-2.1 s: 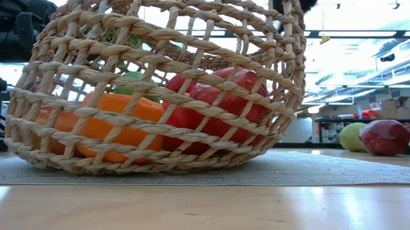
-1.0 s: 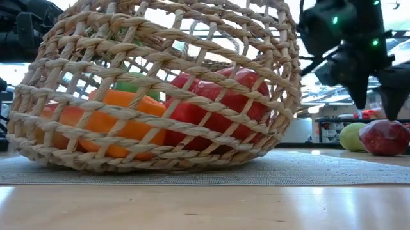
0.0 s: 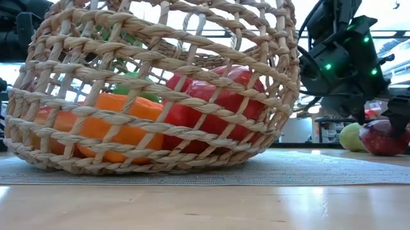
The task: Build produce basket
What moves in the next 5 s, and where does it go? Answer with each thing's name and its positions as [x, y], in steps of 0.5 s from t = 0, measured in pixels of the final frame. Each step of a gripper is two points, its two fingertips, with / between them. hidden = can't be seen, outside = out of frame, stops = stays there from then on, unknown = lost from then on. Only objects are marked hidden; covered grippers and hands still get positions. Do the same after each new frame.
woven basket: [154, 80] [157, 80] [146, 78] [106, 73] stops
robot's right gripper: [401, 135]/[364, 123] [401, 141]/[363, 130] [379, 139]/[356, 131] [350, 86]/[342, 79] [326, 55]/[332, 58] [346, 96]/[356, 94] [342, 114]/[366, 112] [342, 122]/[368, 118] [316, 131]/[338, 128] [307, 109]/[328, 111] [351, 99]/[358, 89]

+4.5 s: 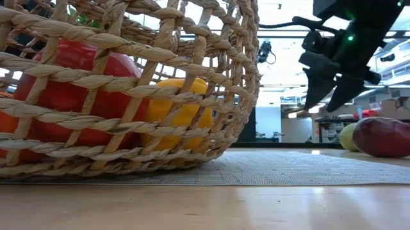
dark red apple: [384, 137] [384, 137] [383, 137] [382, 137] [372, 137] [362, 137] [358, 137] [355, 137] [339, 112] [317, 70] [294, 29]
robot's right gripper: [307, 109]/[328, 111] [351, 99]/[358, 89] [402, 98]/[368, 96] outside/[373, 112] [402, 134]/[357, 125] [399, 140]/[354, 128] [400, 143]/[352, 131] [386, 136]/[341, 125] [376, 140]/[336, 129] [360, 120]/[327, 113] [311, 24]/[292, 40]

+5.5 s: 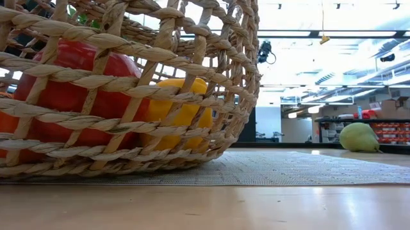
dark red apple: hidden hidden hidden hidden hidden [161, 22] [188, 52] [216, 83] [221, 89] stops
robot's right gripper: outside outside outside outside outside [123, 26]/[131, 15] outside outside [277, 35]/[293, 43] [318, 99]/[343, 99] [332, 109]/[357, 105]

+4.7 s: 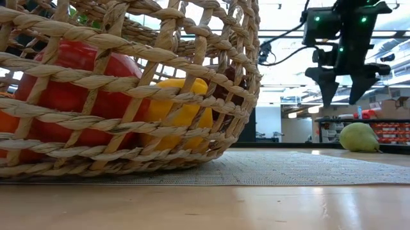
green pear: [359, 137] [359, 137] [359, 137] [358, 137] [359, 137] [325, 117] hidden hidden hidden hidden hidden
robot's right gripper: [326, 106]/[351, 104] [339, 115]/[363, 108] [342, 132]/[360, 120] [345, 141]/[363, 126] [345, 137]/[361, 125] [314, 111]/[332, 110] [264, 31]/[275, 51] outside outside outside outside

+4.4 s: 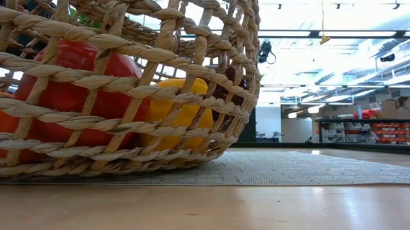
green pear: hidden hidden hidden [130, 22] [162, 78] stops
robot's right gripper: outside outside outside outside/[148, 0] [153, 12]/[166, 19] outside outside/[397, 68] outside outside outside outside

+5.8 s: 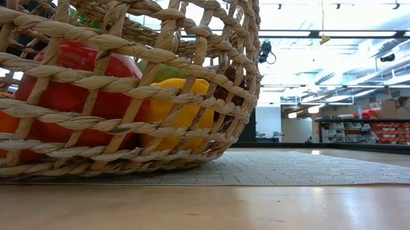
purple grape bunch: hidden hidden hidden hidden hidden [183, 3] [185, 18] [187, 33] [190, 48] stops
robot's right gripper: outside outside outside outside outside outside outside outside outside outside/[361, 11] outside/[360, 12]

